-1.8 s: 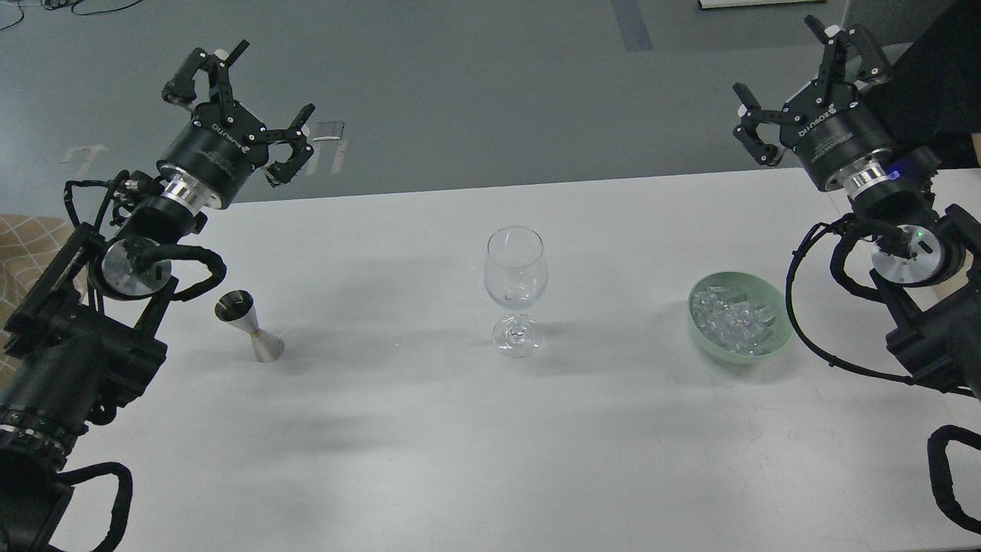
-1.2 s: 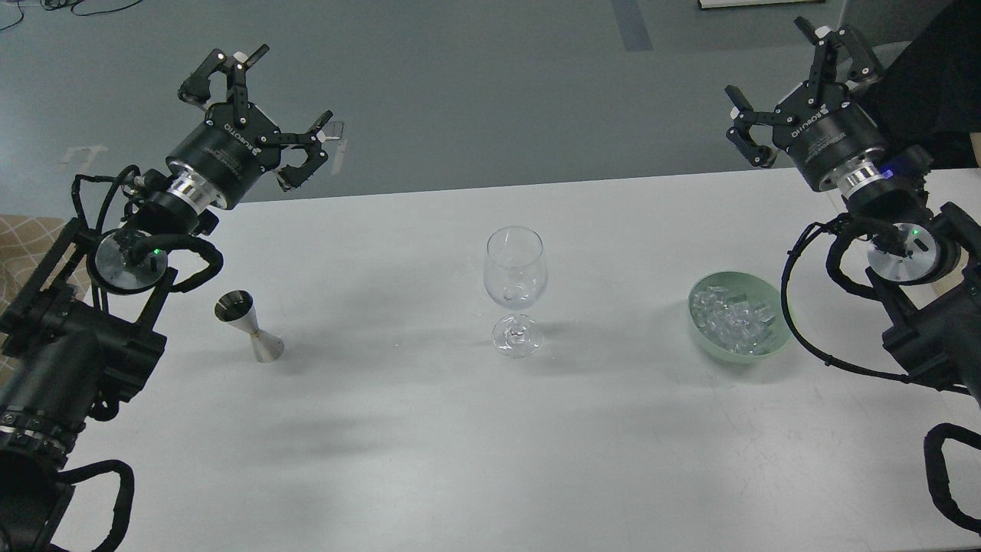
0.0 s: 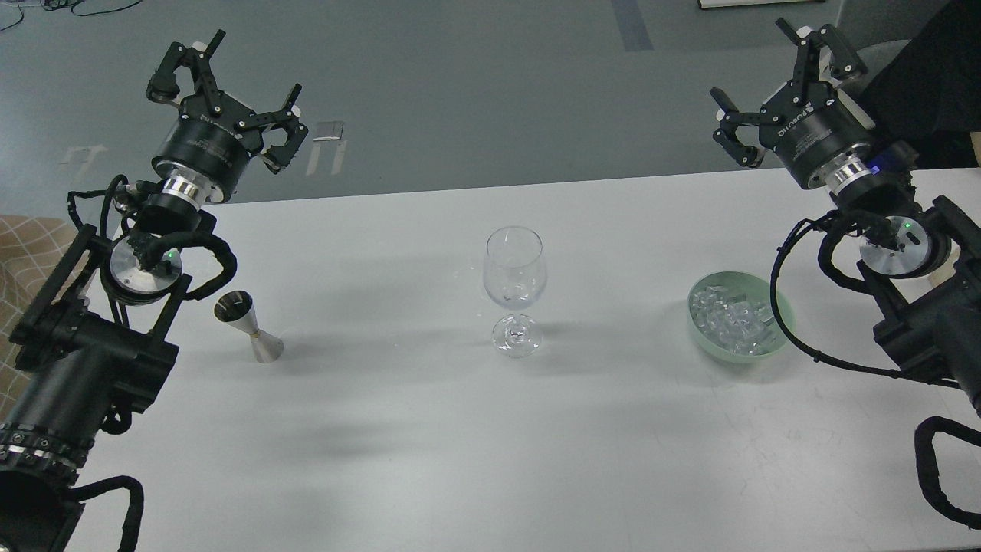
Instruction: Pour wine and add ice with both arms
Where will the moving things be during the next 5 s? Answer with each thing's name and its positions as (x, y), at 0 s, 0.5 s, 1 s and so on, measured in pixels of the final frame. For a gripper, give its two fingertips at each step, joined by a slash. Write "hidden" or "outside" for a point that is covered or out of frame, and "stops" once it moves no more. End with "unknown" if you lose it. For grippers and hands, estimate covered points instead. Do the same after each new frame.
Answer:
robot's left gripper: (223, 36)/(293, 84) (213, 47)/(284, 98) (91, 136)/(182, 173) (129, 273)/(209, 294) (138, 319)/(216, 335) (173, 345)/(248, 353) (189, 344)/(259, 350) (199, 335)/(267, 343) (200, 326)/(268, 334) (202, 312)/(269, 321) (222, 309)/(277, 318)
robot's right gripper: (777, 29)/(716, 91) (771, 32)/(711, 95) (769, 33)/(710, 96) (758, 43)/(701, 105) (758, 54)/(702, 114) (755, 60)/(700, 120) stops

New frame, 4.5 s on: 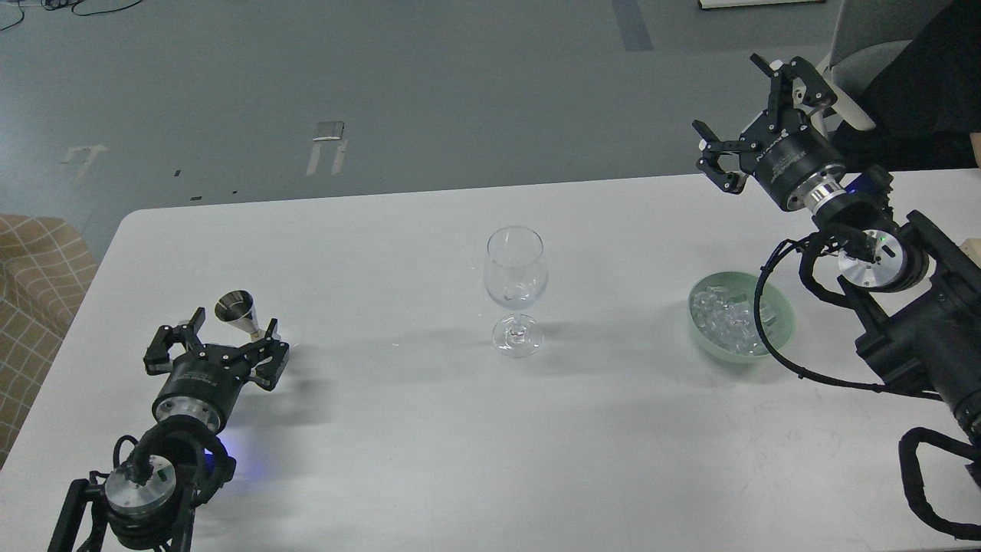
steel jigger: (250, 327) (250, 327) (250, 327) (250, 327) (249, 327) (249, 325) (251, 318) (249, 300) (261, 269) (293, 241) (322, 237)
robot's left gripper: (205, 311)/(271, 321) (224, 307)/(277, 316) (238, 309)/(278, 316) (241, 307)/(276, 314) (243, 309)/(272, 315) (244, 306)/(268, 310) (250, 305)/(265, 308) (245, 295)/(250, 295) (266, 258)/(266, 258) (301, 233)/(301, 233) (327, 209)/(327, 209)

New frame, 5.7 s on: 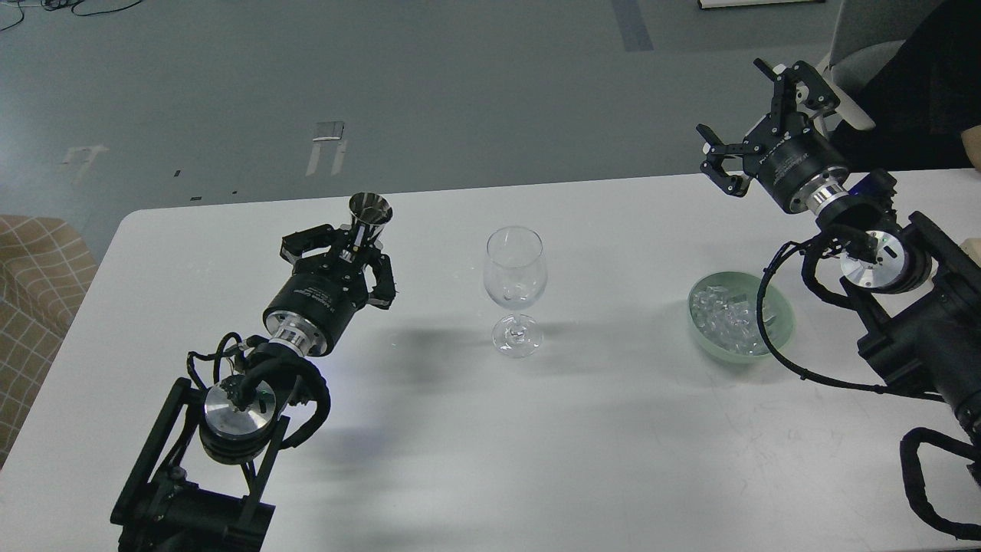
steel jigger: (362, 232) (382, 233) (402, 233) (422, 226) (437, 235) (451, 231) (455, 228) (461, 221) (459, 218) (459, 212) (463, 205)
robot's left gripper: (370, 221)/(370, 221) (395, 225)/(395, 225) (412, 223)/(412, 223) (430, 215)/(430, 215) (448, 224)/(449, 225) (459, 219)/(459, 219) (461, 212)/(462, 212) (468, 201)/(469, 202) (462, 199)/(463, 200) (456, 190)/(457, 191) (467, 179)/(468, 181)

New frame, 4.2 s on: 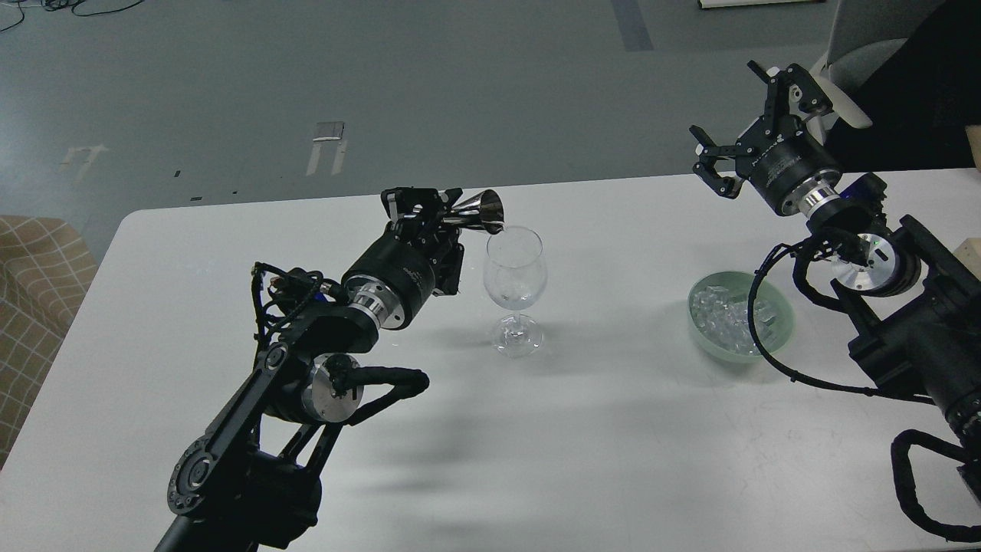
steel jigger: (457, 216) (461, 209) (463, 203) (464, 199) (442, 193) (333, 208) (274, 246) (274, 290) (272, 306) (269, 310) (266, 313)
robot's left gripper: (459, 196)/(460, 197) (466, 184)/(466, 185) (466, 175)/(466, 177) (471, 167)/(471, 169) (477, 155)/(476, 158) (325, 133)/(332, 137) (270, 241)/(281, 244) (265, 281)/(287, 286) (259, 279)/(287, 285) (249, 279)/(297, 290) (241, 281)/(306, 296)

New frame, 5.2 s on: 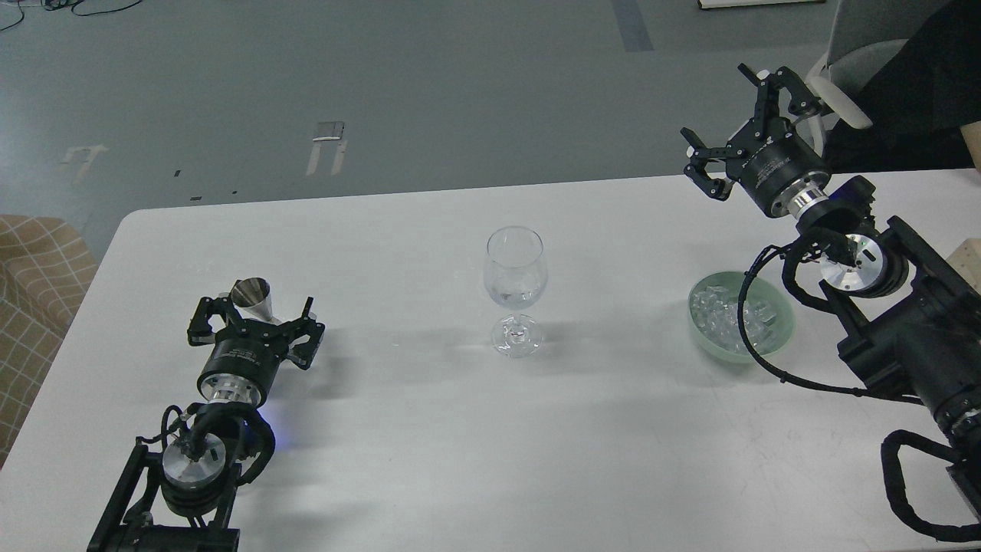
robot's left gripper: (241, 284)/(306, 299) (227, 285)/(292, 299) (220, 292)/(286, 307) (217, 277)/(286, 294) (193, 238)/(268, 259) (93, 67)/(185, 113) (197, 16)/(259, 85) (241, 32)/(279, 103) (261, 40)/(298, 110) stops
robot's right gripper: (740, 73)/(687, 131) (739, 72)/(686, 130) (736, 70)/(683, 128) (735, 69)/(682, 127) (734, 69)/(681, 127) (743, 56)/(695, 120) (735, 123)/(750, 171) (762, 213)/(817, 209) (753, 288)/(795, 280) (734, 301)/(772, 295) (720, 299)/(755, 293)

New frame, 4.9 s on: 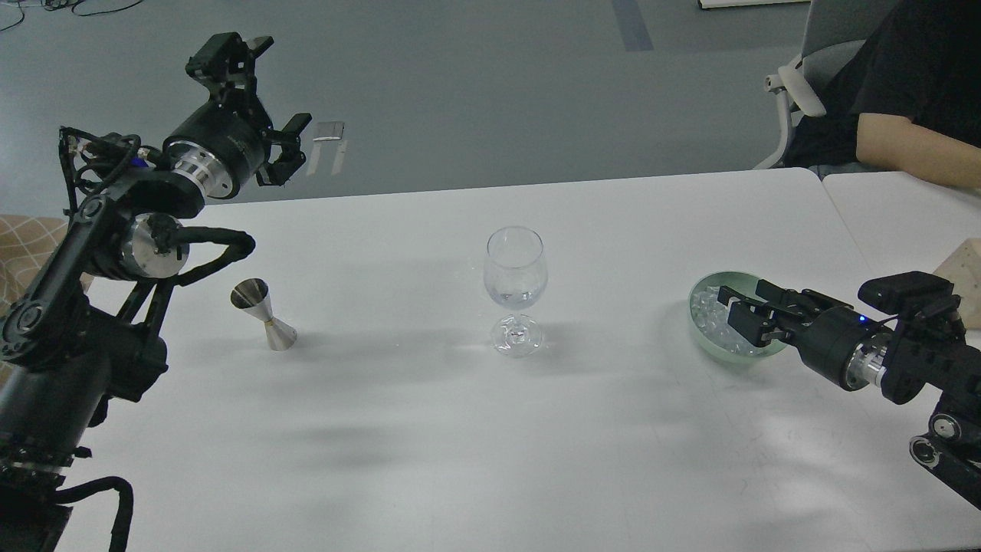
clear ice cube: (731, 316) (731, 316) (731, 316) (731, 316) (731, 316) (719, 286) (685, 185) (577, 188) (506, 217) (502, 234) (498, 242)
robot's right gripper: (719, 298)/(754, 292) (722, 303)/(757, 296) (722, 308)/(756, 302) (724, 311)/(749, 306) (728, 312)/(740, 310) (726, 292)/(726, 292) (692, 170)/(692, 170) (537, 176)/(537, 176) (506, 211)/(506, 211) (502, 225)/(509, 218) (490, 240)/(507, 224)

